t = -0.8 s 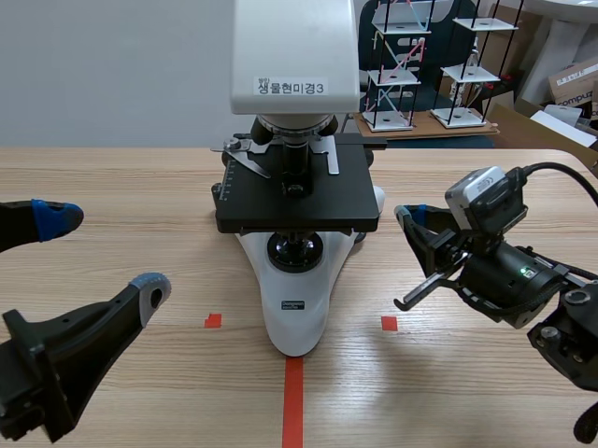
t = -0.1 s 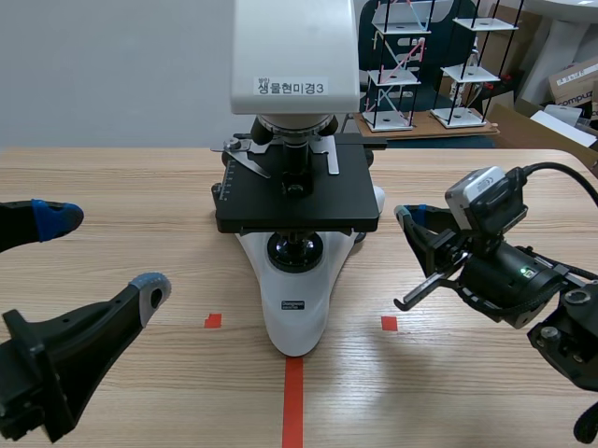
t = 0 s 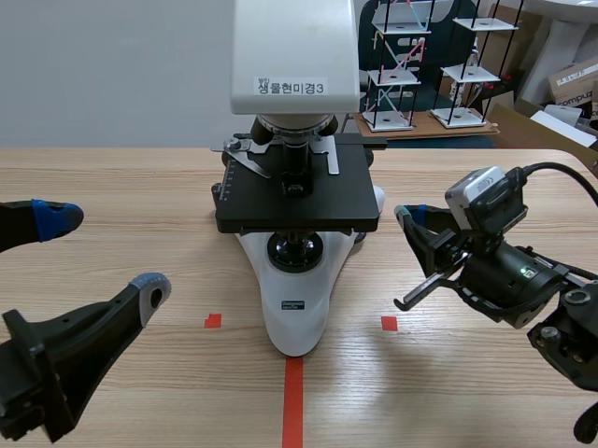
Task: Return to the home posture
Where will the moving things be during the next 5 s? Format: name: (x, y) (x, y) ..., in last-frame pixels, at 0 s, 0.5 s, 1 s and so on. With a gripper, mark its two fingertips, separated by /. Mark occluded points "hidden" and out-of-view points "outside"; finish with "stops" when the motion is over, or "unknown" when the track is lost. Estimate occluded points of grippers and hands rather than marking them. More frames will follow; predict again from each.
robot's right gripper: (409, 212)/(409, 211) (409, 212)/(410, 211) (410, 267)/(457, 232) (410, 334)/(490, 258) (404, 350)/(481, 268) (405, 342)/(484, 263) stops

